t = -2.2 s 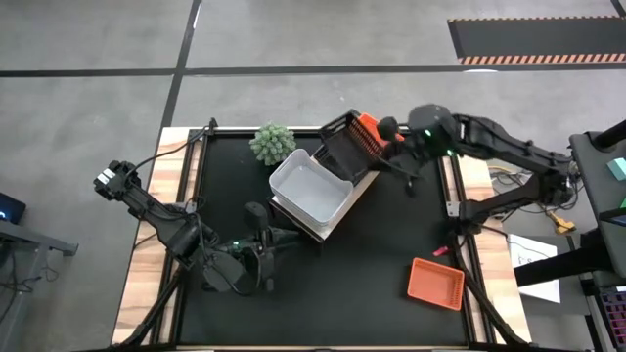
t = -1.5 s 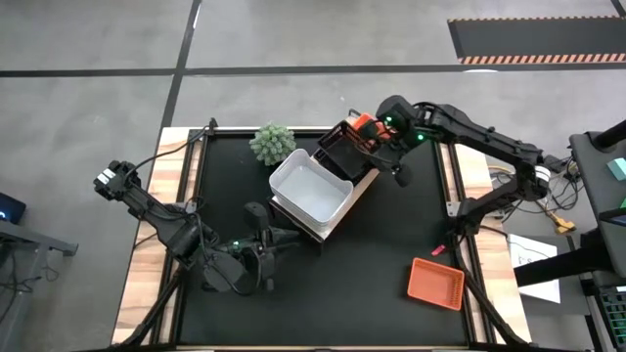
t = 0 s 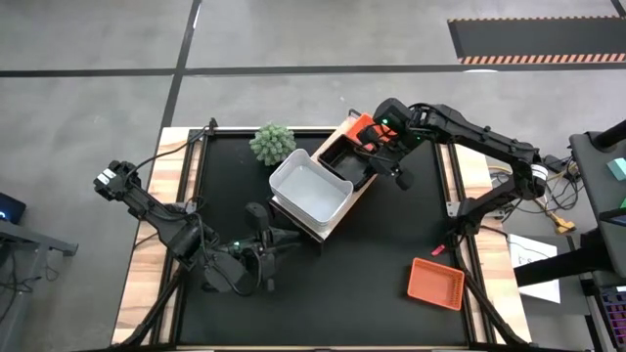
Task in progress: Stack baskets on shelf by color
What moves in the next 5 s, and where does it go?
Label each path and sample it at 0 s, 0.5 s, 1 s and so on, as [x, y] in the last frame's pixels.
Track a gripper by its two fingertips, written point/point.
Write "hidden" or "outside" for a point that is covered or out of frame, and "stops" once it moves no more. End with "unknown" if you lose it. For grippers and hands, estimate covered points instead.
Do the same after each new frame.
orange plastic basket: [435, 284] [435, 284] [435, 284] [435, 284] [435, 284] [435, 284] [435, 284] [435, 284] [434, 283] [410, 273] [392, 266]
right gripper: [359, 170]/[357, 167] [359, 172]/[352, 157] [358, 172]/[348, 148] [355, 168]/[345, 144] [363, 181]/[367, 163] [387, 226]/[398, 206] [402, 270]/[406, 252] [411, 283]/[416, 266] [411, 281]/[418, 266] [400, 273]/[407, 255] [396, 271]/[402, 250]

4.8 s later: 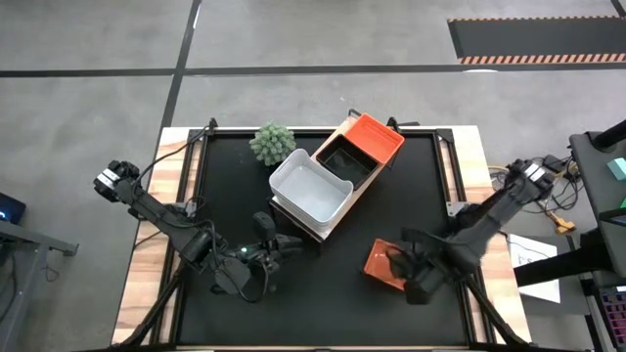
orange plastic basket: [392, 266] [392, 266] [392, 266] [392, 253] [392, 232] [389, 201] [375, 133] [373, 124] [373, 130] [372, 134] [371, 136]
right gripper: [392, 269]/[399, 247] [400, 274]/[407, 254] [403, 274]/[408, 264] [404, 265]/[407, 260] [404, 251]/[408, 246] [402, 225]/[405, 220] [388, 152]/[389, 148] [385, 141]/[386, 136] [385, 144]/[386, 139] [384, 147]/[383, 140] [382, 148]/[380, 137]

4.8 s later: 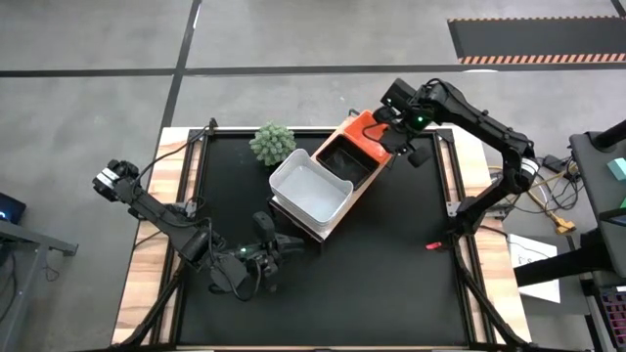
left gripper: [304, 240]/[304, 250] [304, 240]/[304, 250] [282, 221]/[283, 228] [265, 209]/[266, 215] [255, 210]/[256, 214] [249, 210]/[249, 213] [252, 214]/[252, 216] [260, 221]/[260, 224] [263, 228]/[263, 231] stops
right gripper: [382, 148]/[381, 140] [381, 148]/[378, 133] [373, 197]/[376, 174] [373, 226]/[378, 204] [386, 227]/[388, 216] [399, 224]/[399, 221] [403, 220]/[403, 217] [399, 213]/[399, 210] [397, 204]/[397, 201] stops

